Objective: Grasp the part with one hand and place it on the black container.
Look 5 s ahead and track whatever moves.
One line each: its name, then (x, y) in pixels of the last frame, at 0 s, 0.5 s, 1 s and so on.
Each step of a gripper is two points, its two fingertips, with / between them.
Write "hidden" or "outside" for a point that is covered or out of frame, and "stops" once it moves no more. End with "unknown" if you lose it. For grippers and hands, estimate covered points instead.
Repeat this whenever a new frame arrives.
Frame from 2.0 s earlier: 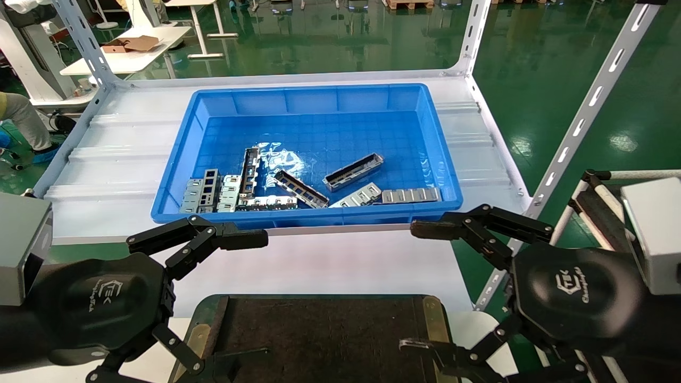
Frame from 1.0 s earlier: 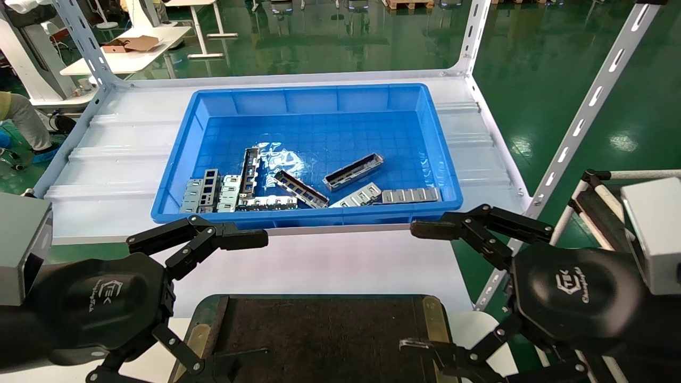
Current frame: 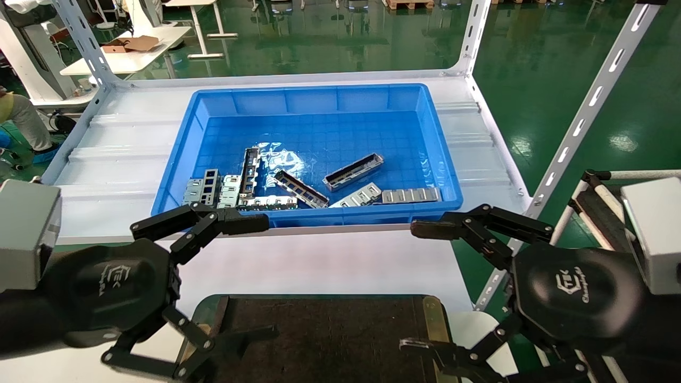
silver metal multi-port connector: (353, 171) (353, 171) (353, 171) (353, 171) (353, 171) (353, 171) (353, 171) (353, 171) (353, 170) (354, 162) (359, 145)
robot's left gripper: (243, 311)/(241, 224) (283, 249)/(268, 185) (315, 184)/(294, 137) (347, 157)/(323, 120) (356, 157)/(331, 127) (350, 170)/(325, 140) (350, 177)/(324, 150) (348, 180)/(324, 157) (344, 178)/(329, 164) (342, 175)/(334, 169) (346, 156)/(339, 151)
robot's right gripper: (416, 330)/(421, 239) (416, 330)/(421, 239) (416, 330)/(421, 239) (416, 330)/(421, 239) (416, 330)/(421, 239) (416, 330)/(421, 239) (416, 330)/(421, 239) (414, 327)/(419, 241) (407, 314)/(412, 249) (400, 292)/(403, 265) (400, 281)/(400, 275)

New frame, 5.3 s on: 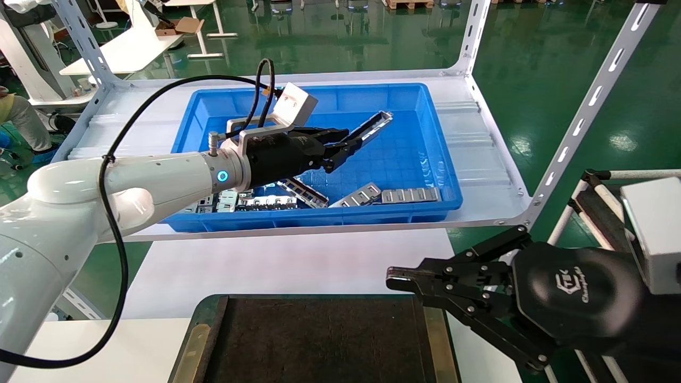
silver metal multi-port connector: (362, 135) (384, 177) (403, 237) (401, 357) (362, 340) (352, 323) (352, 323) (351, 323) (352, 324) (356, 326) (359, 327)
robot's left gripper: (352, 144)/(345, 138) (367, 161)/(361, 154) (370, 245)/(366, 234) (363, 351)/(358, 339) (346, 349)/(339, 343) (344, 334)/(336, 332) (348, 331)/(339, 331) (347, 331)/(339, 332) (347, 335)/(339, 336) (348, 336)/(338, 338) (356, 333)/(338, 336)
robot's right gripper: (400, 280)/(400, 276) (400, 280)/(400, 276) (400, 280)/(400, 276) (400, 280)/(400, 276) (400, 280)/(400, 276) (400, 280)/(400, 276) (400, 280)/(400, 276) (400, 280)/(400, 276) (400, 280)/(400, 276) (400, 282)/(401, 274) (401, 295)/(404, 263)

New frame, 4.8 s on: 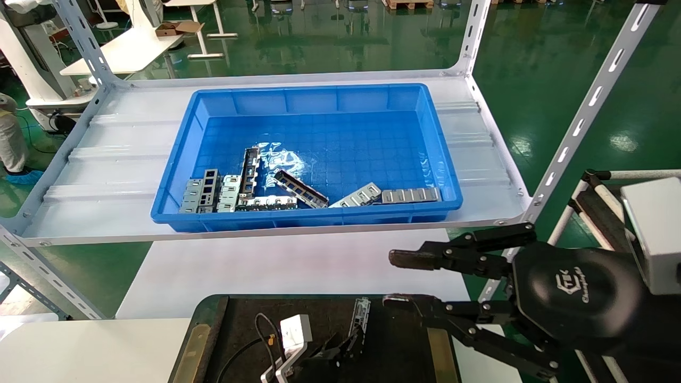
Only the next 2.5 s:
robot's left gripper: (351, 335)/(338, 338) (368, 331)/(342, 329) (369, 340)/(337, 324) (353, 366)/(324, 333) outside/(305, 343) outside/(296, 343)
robot's right gripper: (400, 289)/(402, 268) (404, 308)/(409, 253) (413, 325)/(418, 242) (416, 330)/(421, 239) stops

